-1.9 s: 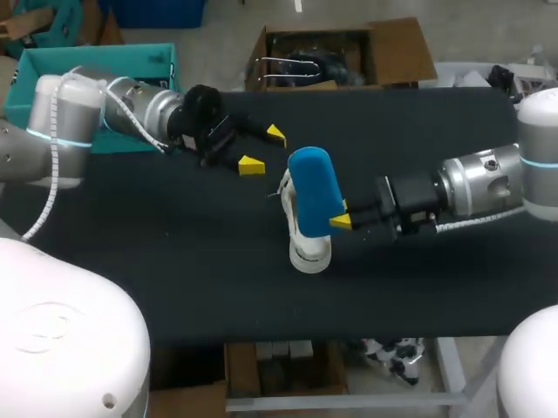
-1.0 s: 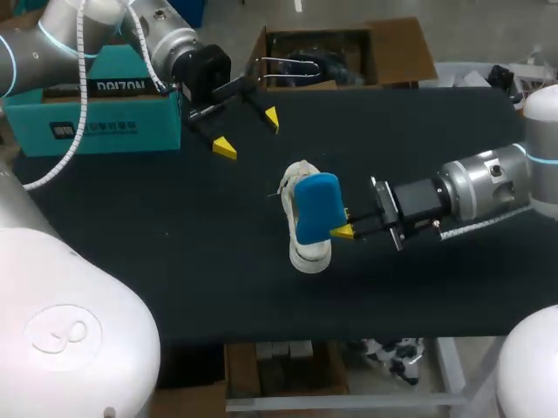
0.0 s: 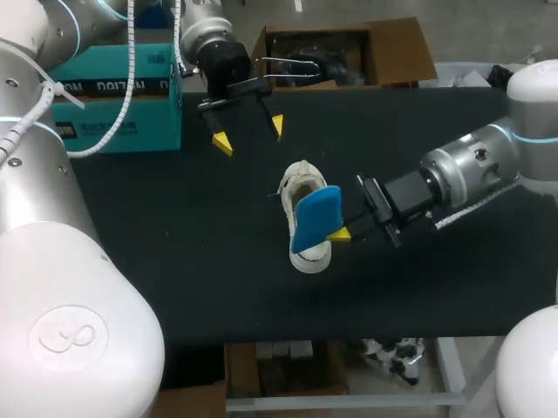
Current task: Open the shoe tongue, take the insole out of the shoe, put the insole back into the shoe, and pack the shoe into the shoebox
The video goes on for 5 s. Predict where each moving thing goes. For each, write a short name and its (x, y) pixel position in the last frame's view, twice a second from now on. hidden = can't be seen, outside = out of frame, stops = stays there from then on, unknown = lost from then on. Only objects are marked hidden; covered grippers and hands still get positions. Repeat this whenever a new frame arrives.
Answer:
blue and white insole: (316, 219) (316, 219) (313, 215) (313, 211) (314, 210) (310, 211) (306, 210) (307, 216) (305, 215) (306, 217) (308, 219)
robot's left gripper: (254, 136) (255, 135) (258, 129) (245, 150) (251, 170) (264, 201) (284, 205) (281, 211) (285, 209) (288, 210) (296, 212)
robot's right gripper: (332, 236) (332, 235) (330, 228) (329, 226) (331, 224) (328, 226) (323, 223) (322, 227) (316, 225) stops

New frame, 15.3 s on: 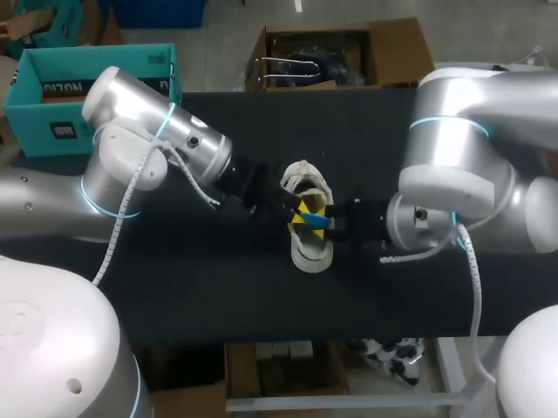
robot's left gripper: (303, 214) (302, 216) (294, 214) (270, 201) (259, 203) (243, 205) (223, 202) (221, 201) (223, 216) (227, 219) (262, 223)
robot's right gripper: (321, 226) (321, 227) (322, 230) (322, 243) (315, 238) (310, 238) (309, 245) (312, 235) (329, 220) (341, 211) (358, 199)

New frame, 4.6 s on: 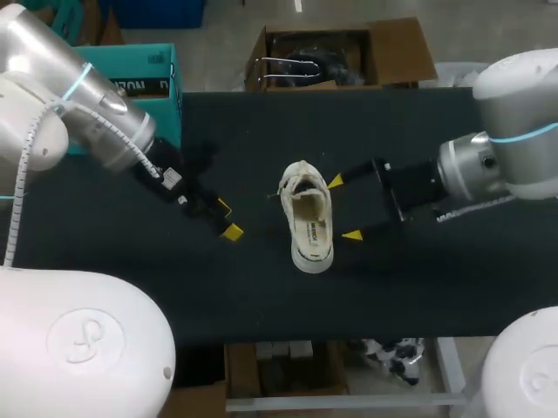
blue and white insole: (308, 221) (308, 221) (308, 221) (308, 221) (308, 221) (308, 223) (298, 207) (289, 192) (236, 141) (156, 86) (90, 61)
white and black sneaker: (308, 217) (308, 217) (308, 217) (308, 217) (308, 217) (308, 219) (298, 203) (289, 187) (238, 136) (159, 81) (94, 56)
robot's left gripper: (228, 218) (267, 221) (278, 215) (290, 208) (292, 203) (287, 207) (283, 196) (275, 179) (240, 124) (130, 39) (54, 21)
robot's right gripper: (343, 212) (361, 198) (368, 198) (380, 190) (385, 193) (392, 198) (410, 183) (428, 173) (426, 172) (426, 173) (425, 161)

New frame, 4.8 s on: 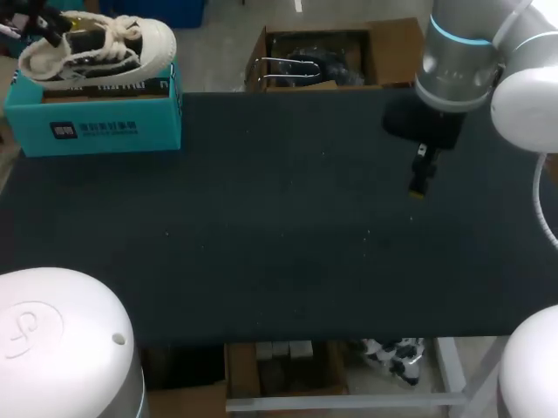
blue and white insole: (94, 57) (85, 67) (75, 77) (73, 88) hidden hidden hidden hidden hidden hidden hidden
white and black sneaker: (98, 52) (88, 62) (78, 72) (75, 82) (90, 88) (97, 93) stops
robot's left gripper: (68, 21) (45, 25) (45, 43) (54, 62) (71, 73) (80, 82) (88, 80) (90, 82) (89, 84) (91, 82) (91, 77)
robot's right gripper: (425, 170) (424, 151) (428, 155) stops

